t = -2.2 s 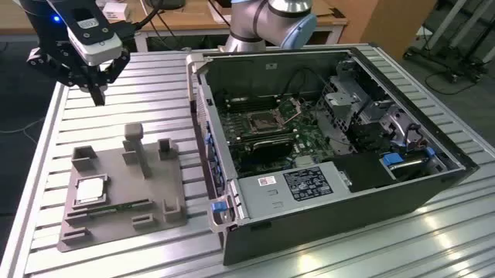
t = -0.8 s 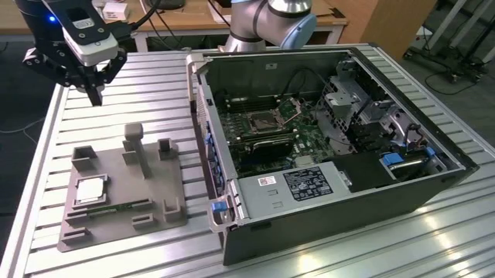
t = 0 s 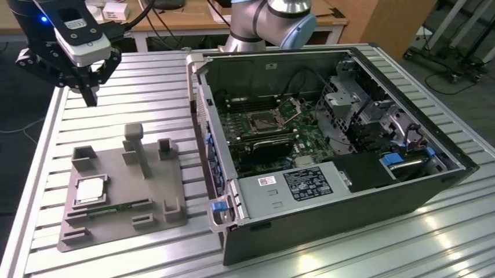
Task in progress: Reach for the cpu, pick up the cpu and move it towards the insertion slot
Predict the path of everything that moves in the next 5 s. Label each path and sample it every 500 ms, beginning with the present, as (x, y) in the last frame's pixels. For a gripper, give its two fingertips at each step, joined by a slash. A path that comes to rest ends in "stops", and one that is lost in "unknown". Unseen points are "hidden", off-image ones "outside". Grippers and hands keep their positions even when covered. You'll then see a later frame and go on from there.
gripper: (94, 100)/(94, 100) (94, 100)/(94, 100) (93, 100)/(92, 100) (89, 101)/(89, 101) (86, 101)/(86, 101) (84, 102)/(83, 102) (82, 102)/(81, 102) (79, 102)/(79, 102) (78, 103)/(77, 103) stops

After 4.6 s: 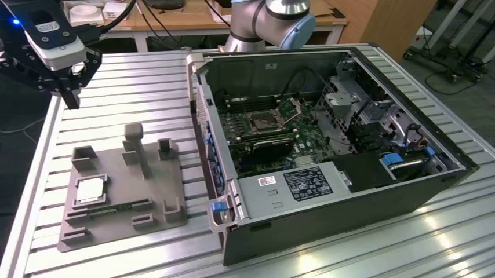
gripper: (76, 103)/(76, 103) (75, 103)/(74, 103) (73, 104)/(73, 104) (72, 104)/(72, 104) (71, 104)/(71, 104) (70, 105)/(70, 105) (69, 105)/(69, 105) (69, 105)/(68, 105) (68, 105)/(68, 105) (67, 106)/(67, 106) (62, 107)/(62, 107)

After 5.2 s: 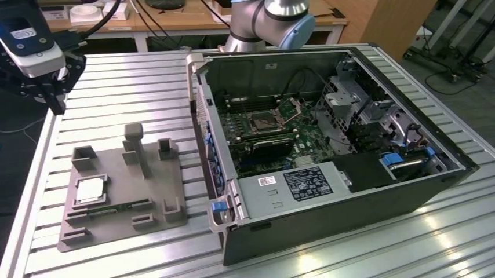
gripper: (62, 108)/(61, 108) (61, 111)/(61, 112) (61, 117)/(61, 117) (61, 123)/(61, 123) (66, 127)/(61, 128) (74, 130)/(56, 133) (82, 133)/(51, 137) (88, 133)/(45, 138) stops

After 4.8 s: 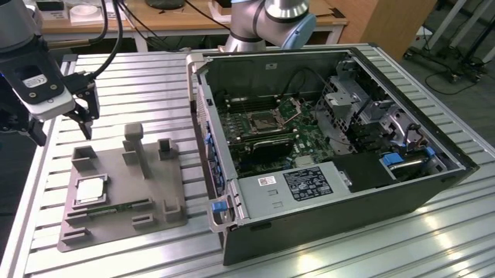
gripper: (88, 133)/(46, 139) (89, 134)/(47, 140) (90, 138)/(49, 144) (92, 141)/(52, 147) (94, 145)/(54, 150) (95, 148)/(56, 154) (97, 151)/(58, 157) (97, 158)/(58, 165) (98, 162)/(60, 169) (99, 166)/(61, 172) (100, 169)/(63, 176)

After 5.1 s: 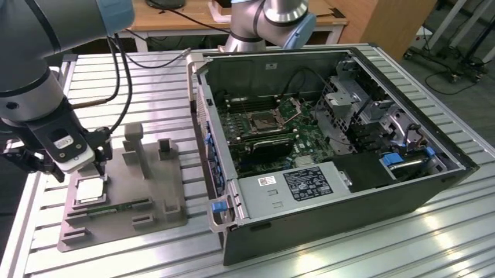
gripper: (101, 170)/(64, 176) (102, 173)/(65, 179) (103, 176)/(67, 182) (105, 178)/(69, 185) (106, 181)/(70, 187) (108, 183)/(70, 190) (109, 185)/(71, 192) (107, 186)/(75, 192) (104, 187)/(79, 192) stops

